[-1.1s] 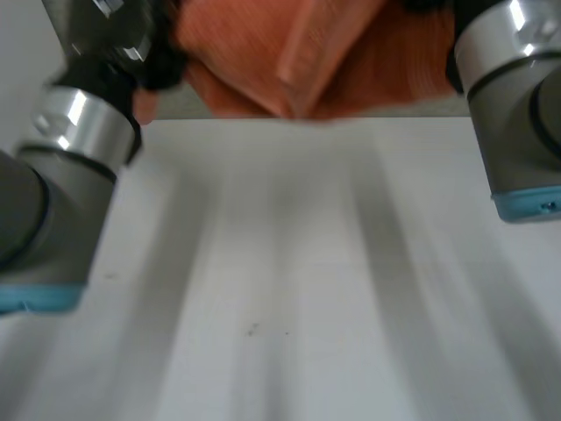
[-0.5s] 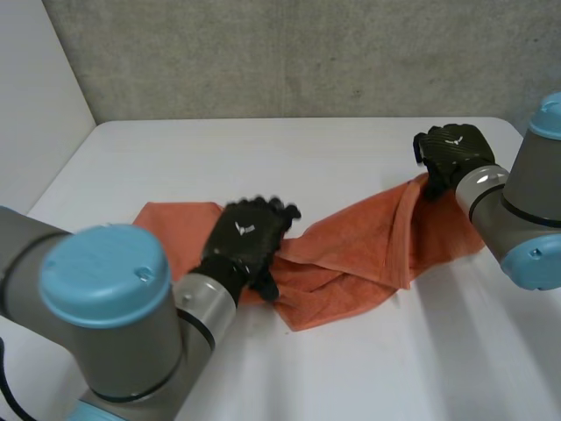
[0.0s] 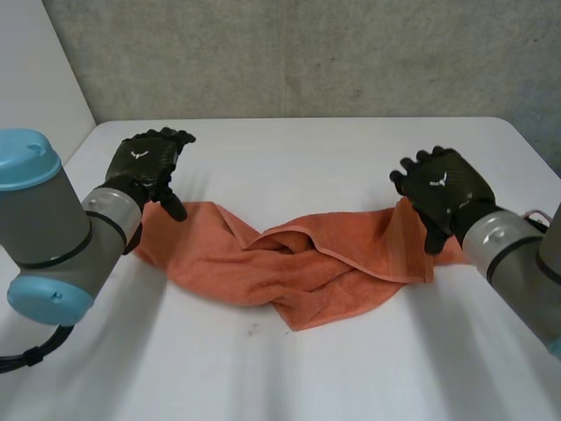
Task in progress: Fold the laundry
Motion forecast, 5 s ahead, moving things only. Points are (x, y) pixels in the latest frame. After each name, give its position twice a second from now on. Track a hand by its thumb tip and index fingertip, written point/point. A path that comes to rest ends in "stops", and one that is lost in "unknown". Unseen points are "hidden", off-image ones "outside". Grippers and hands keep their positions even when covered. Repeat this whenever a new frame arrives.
orange towel: (302, 261) (309, 258) (305, 257) (329, 236) (349, 202) (360, 202) (351, 208) (299, 204) (288, 107) (273, 176) (302, 212)
left black-gloved robot hand: (182, 218)/(195, 139) (181, 225)/(193, 153) (180, 227)/(192, 153) (187, 231)/(201, 160) (212, 230)/(232, 163) (245, 231)/(270, 176) (250, 216)/(266, 180) (160, 151)/(169, 125) (135, 65)/(139, 38) (163, 198)/(174, 161) (166, 289)/(188, 218)
right black-gloved robot hand: (431, 251)/(394, 177) (390, 296)/(377, 235) (384, 255)/(380, 226) (408, 133)/(406, 115) (425, 31)/(422, 6) (424, 40)/(419, 15) (427, 68)/(421, 44) (428, 179)/(423, 161) outside (412, 146)/(404, 126) (441, 132)/(442, 114)

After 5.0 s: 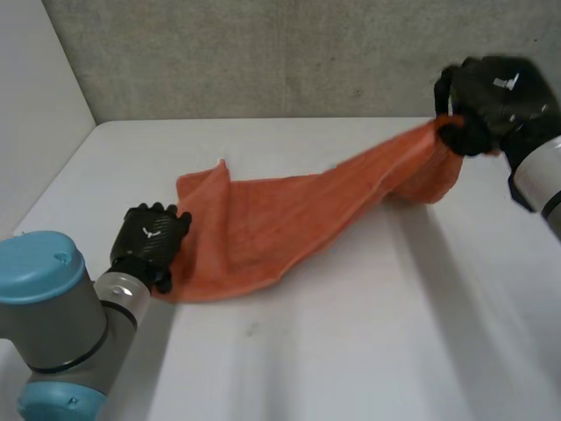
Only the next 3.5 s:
orange towel: (302, 212) (346, 195) (342, 184) (322, 204) (301, 223) (286, 146) (275, 97) (266, 224)
left black-gloved robot hand: (166, 289)/(188, 218) (174, 311)/(191, 245) (225, 320)/(239, 267) (193, 275)/(204, 232) (160, 230)/(169, 196) (119, 140)/(123, 111) (112, 124)/(116, 88) (151, 241)/(160, 201)
right black-gloved robot hand: (441, 132)/(442, 114) (460, 68)/(461, 46) (444, 32)/(442, 11) (447, 89)/(441, 70) (450, 146)/(440, 129) (469, 112)/(461, 99) (468, 105)/(458, 84) (427, 250)/(407, 210)

